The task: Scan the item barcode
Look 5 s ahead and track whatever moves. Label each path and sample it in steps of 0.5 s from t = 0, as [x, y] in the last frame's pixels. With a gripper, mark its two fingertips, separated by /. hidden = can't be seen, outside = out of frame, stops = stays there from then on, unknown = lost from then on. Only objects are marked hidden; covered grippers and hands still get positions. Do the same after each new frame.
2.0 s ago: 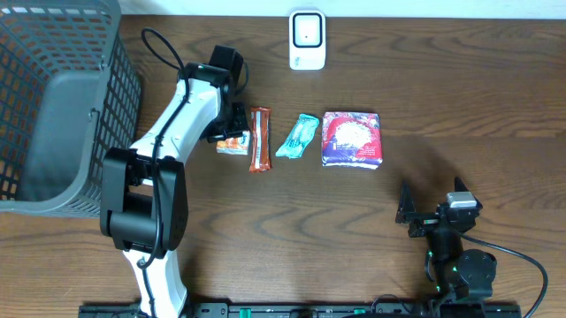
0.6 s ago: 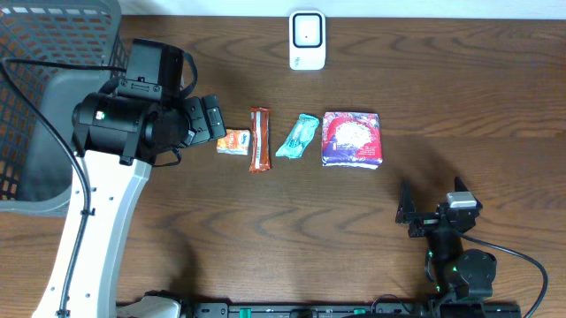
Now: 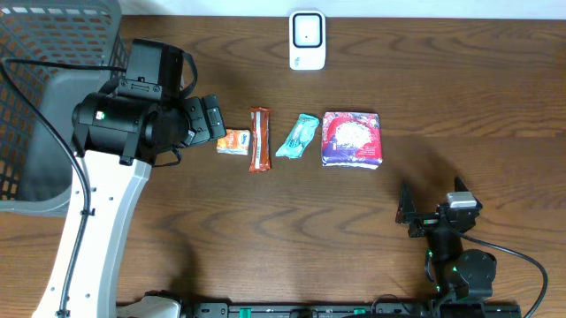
purple and red square pack: [352, 140] [352, 140] [352, 140] [352, 140] [352, 140] [352, 140] [352, 140] [350, 139] [370, 130] [420, 126] [420, 126]
robot's right gripper: [404, 181]/[453, 178] [404, 181]/[453, 178] [404, 181]/[453, 178] [388, 204]/[420, 172] [420, 155]/[474, 140] [377, 116]/[416, 116] [374, 128]/[399, 132] [364, 142]/[372, 145] [375, 142]/[375, 142] [451, 115]/[451, 115] [424, 125]/[426, 125]

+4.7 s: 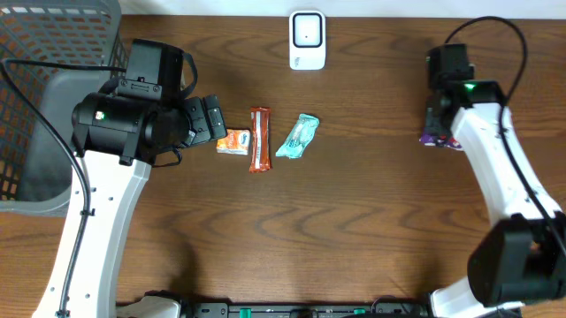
purple and red square pack: [445, 126] [404, 126] [383, 127] [376, 129] [384, 125] [395, 120] [408, 119] [411, 122] stops
robot's right gripper: [459, 121]/[459, 121] [393, 127]/[403, 124] [356, 96]/[378, 90] [402, 114]/[425, 116] [389, 137]/[392, 137] [411, 131]/[411, 131] [432, 123]/[434, 124] [418, 103]/[445, 111] [334, 98]/[366, 100] [288, 128]/[322, 136] [292, 141]/[312, 148]

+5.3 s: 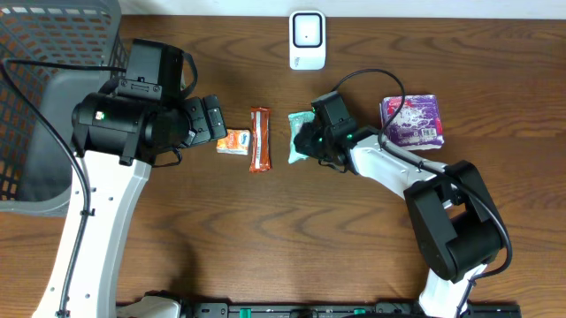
teal wrapped packet: [301, 136] [313, 140] [335, 135] [345, 138] [347, 143] [347, 145] [347, 145] [333, 133] [320, 120] [320, 126] [335, 136]
robot's right gripper: [297, 140]/[309, 145] [315, 145]/[315, 145] [362, 130]/[362, 130] [343, 146]/[351, 143] [315, 128]/[341, 118] [326, 138]/[346, 131] [333, 152]/[353, 143] [344, 148]/[344, 148] [313, 123]/[314, 123] [316, 129]/[317, 129] [346, 134]/[360, 140]

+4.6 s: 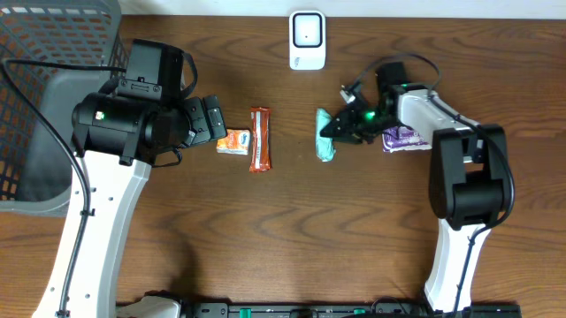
teal wrapped packet: [325, 134] [339, 136] [345, 137] [341, 136] [337, 136] [330, 115] [330, 126] [333, 137] [333, 138] [335, 139] [344, 135]
robot's right gripper: [324, 134]/[328, 137] [349, 127]/[369, 133] [332, 132]/[354, 135] [332, 138]/[356, 139] [333, 141]/[334, 141] [327, 110]/[328, 110] [323, 132]/[331, 137] [352, 115]/[366, 124] [319, 129]/[332, 131] [327, 138]/[338, 139] [309, 120]/[322, 122]

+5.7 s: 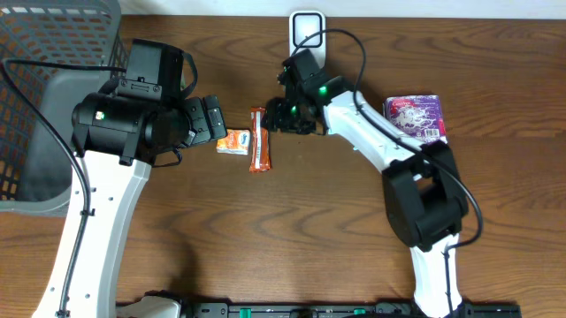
teal wrapped packet: [356, 131] [356, 131] [351, 129] [347, 128] [337, 124] [324, 120] stops
purple and red square pack: [415, 123] [413, 123] [410, 122] [407, 120] [399, 116] [386, 110] [386, 110] [382, 112] [377, 114] [391, 112] [410, 109]
robot's right gripper: [262, 126]/[280, 128] [301, 119]/[322, 123] [406, 107]/[443, 119] [427, 121]/[458, 134] [377, 134]/[400, 143] [376, 114]/[403, 124] [402, 79]/[432, 90] [381, 113]/[408, 123] [384, 110]/[410, 120] [389, 101]/[413, 112] [396, 118]/[396, 118]

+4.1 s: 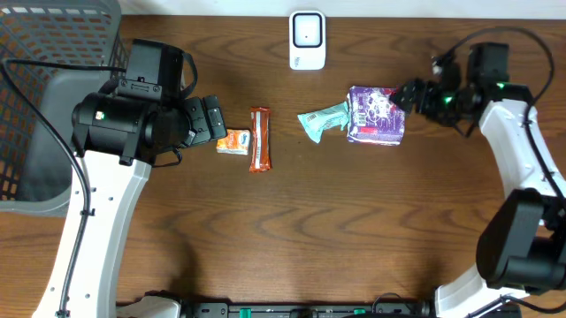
purple and red square pack: [376, 115] [395, 111] [414, 108] [430, 117] [425, 133] [392, 130] [382, 128] [377, 127] [372, 107] [337, 45] [302, 24]
robot's right gripper: [392, 96]/[419, 105] [386, 110]/[406, 119] [402, 116]/[402, 116] [467, 112]/[467, 112] [416, 119]/[427, 118] [362, 85]/[401, 83] [413, 104]/[443, 114] [395, 129]/[405, 135] [385, 112]/[385, 112] [348, 30]/[348, 30] [327, 32]/[327, 32]

